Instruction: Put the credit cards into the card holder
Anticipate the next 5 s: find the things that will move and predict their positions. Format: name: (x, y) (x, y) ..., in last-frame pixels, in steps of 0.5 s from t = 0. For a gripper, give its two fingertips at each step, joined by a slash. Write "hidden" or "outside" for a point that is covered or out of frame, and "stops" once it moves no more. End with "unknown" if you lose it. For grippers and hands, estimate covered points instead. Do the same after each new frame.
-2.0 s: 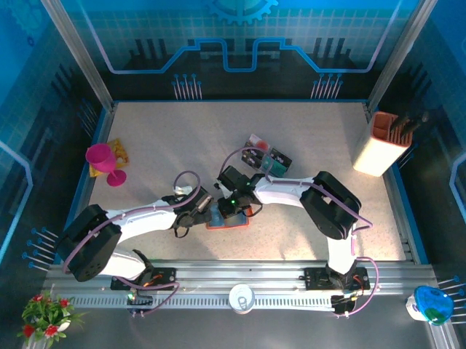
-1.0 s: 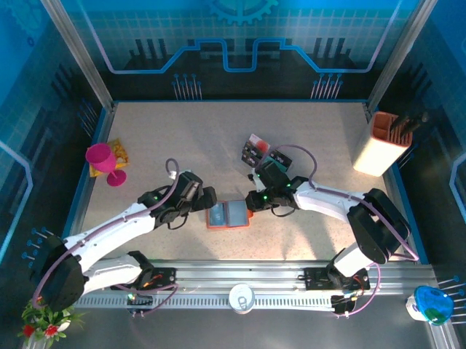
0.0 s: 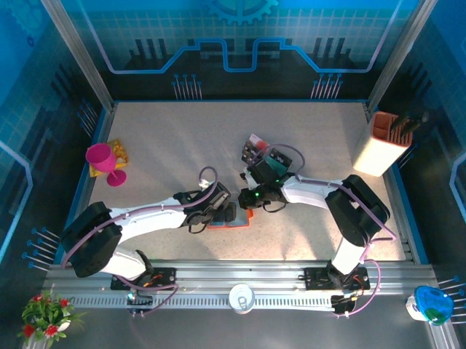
robot's left gripper: (205, 210)/(230, 211) (205, 211)/(231, 212) (204, 214)/(225, 215) (204, 214)/(223, 215) (204, 214)/(223, 215) (198, 212)/(223, 212) (181, 209)/(206, 205) (177, 211)/(202, 206) (189, 207)/(214, 205) (198, 208)/(223, 210) (200, 211)/(225, 213)
robot's right gripper: (241, 204)/(242, 204) (237, 208)/(238, 208) (236, 208)/(237, 207) (237, 209)/(243, 208) (233, 208)/(241, 208) (227, 203)/(235, 203) (209, 197)/(219, 197) (207, 203)/(217, 203) (236, 205)/(238, 205) (238, 207)/(238, 207) (235, 208)/(235, 208)

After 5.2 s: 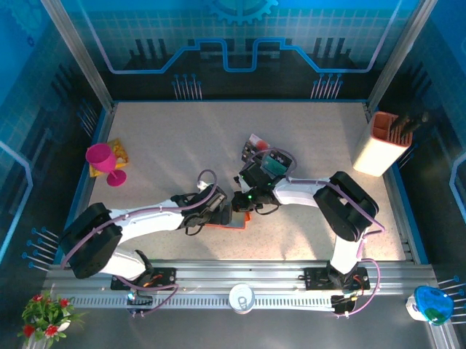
robot's left gripper: (201, 211)/(226, 213) (202, 214)/(222, 216) (201, 214)/(221, 216) (201, 214)/(221, 215) (200, 214)/(221, 215) (194, 211)/(219, 211) (179, 211)/(204, 208) (175, 214)/(200, 210) (180, 214)/(205, 212) (184, 208)/(209, 206) (184, 207)/(209, 204)
robot's right gripper: (234, 208)/(235, 208) (233, 206)/(235, 206) (232, 205)/(238, 205) (230, 208)/(237, 208) (228, 207)/(235, 208) (218, 202)/(227, 202) (206, 202)/(217, 202) (204, 206)/(215, 206) (205, 196)/(216, 197) (237, 175)/(248, 174) (258, 176)/(267, 171)

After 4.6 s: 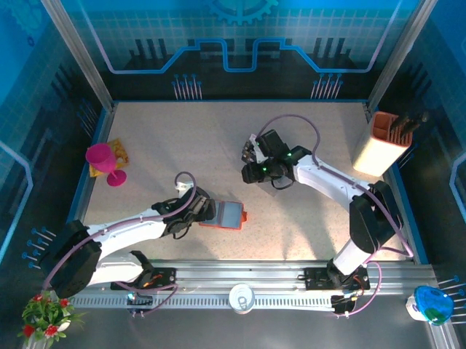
blue credit card: hidden hidden hidden (268, 173) (254, 186) (240, 200) (235, 202) (229, 203) (225, 206) (223, 208) (222, 211)
robot's left gripper: (183, 208)/(209, 206) (184, 207)/(209, 204) (184, 207)/(209, 204) (184, 206)/(209, 203) (183, 206)/(208, 204) (181, 209)/(207, 207) (180, 213)/(205, 212) (177, 217)/(202, 214) stops
robot's right gripper: (246, 177)/(257, 175) (260, 177)/(267, 172) (264, 176)/(268, 173) (265, 173)/(266, 172) (256, 166)/(256, 165) (244, 201)/(244, 201) (235, 201)/(236, 201) (233, 203)/(233, 203) (233, 205)/(233, 205) (230, 207)/(230, 207) (230, 211)/(230, 211)

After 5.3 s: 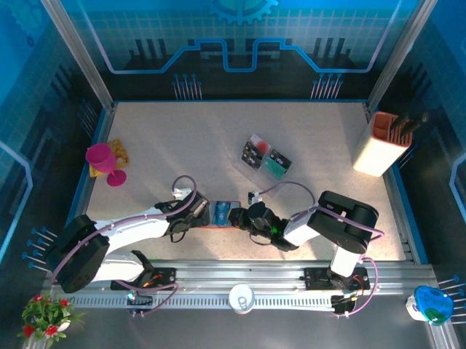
blue credit card: (222, 213) (221, 215) (216, 217) (210, 218) (210, 219) (210, 219) (208, 219) (205, 219) (205, 219) (211, 220) (215, 220)
robot's left gripper: (176, 218)/(202, 214) (176, 218)/(202, 214) (176, 218)/(201, 215) (175, 213)/(201, 209) (163, 219)/(188, 211) (164, 226)/(189, 219) (164, 226)/(189, 219) (167, 220)/(192, 213) (171, 211)/(197, 205) (186, 210)/(212, 207) (197, 211)/(223, 211)
robot's right gripper: (230, 213)/(230, 213) (230, 216)/(230, 216) (224, 216)/(225, 217) (217, 216)/(223, 218) (210, 207)/(212, 207) (216, 217)/(216, 217) (208, 219)/(208, 219) (215, 208)/(224, 205) (234, 213)/(247, 209) (246, 214)/(246, 214) (252, 213)/(253, 213)

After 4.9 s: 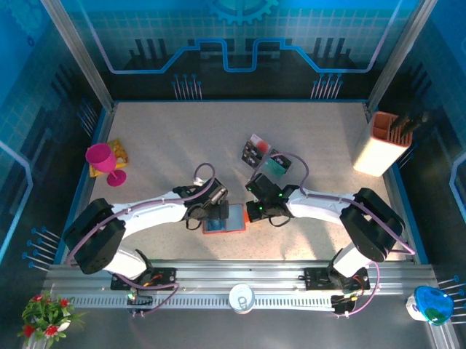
robot's right gripper: (252, 212)/(252, 212) (253, 213)/(253, 213) (253, 214)/(254, 214) (254, 214)/(254, 214) (252, 207)/(255, 207) (244, 210)/(244, 210) (238, 213)/(238, 213) (234, 212)/(234, 212) (233, 212)/(233, 212) stops

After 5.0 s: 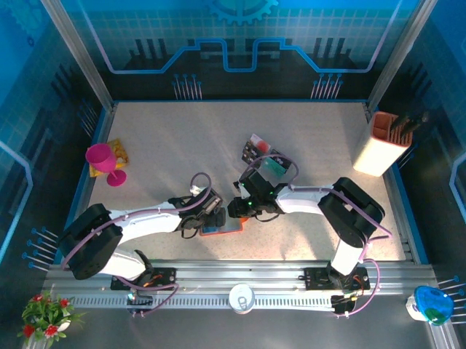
orange card holder: (221, 220) (221, 220) (221, 220) (220, 221) (217, 222) (219, 223) (219, 223) (223, 222) (228, 220) (232, 218) (233, 218)
robot's left gripper: (195, 216)/(219, 217) (195, 216)/(219, 216) (182, 212)/(208, 210) (162, 216)/(188, 210) (164, 213)/(189, 205) (167, 212)/(192, 205) (174, 208)/(199, 202) (178, 209)/(203, 203) (184, 208)/(209, 202) (194, 196)/(219, 192) (198, 197)/(222, 193)
robot's right gripper: (230, 213)/(235, 213) (227, 212)/(230, 212) (216, 208)/(227, 208) (197, 212)/(209, 211) (194, 220)/(205, 219) (209, 210)/(220, 210) (238, 210)/(251, 208) (246, 213)/(246, 213) (257, 211)/(262, 211) (267, 176)/(278, 176) (269, 162)/(279, 159)

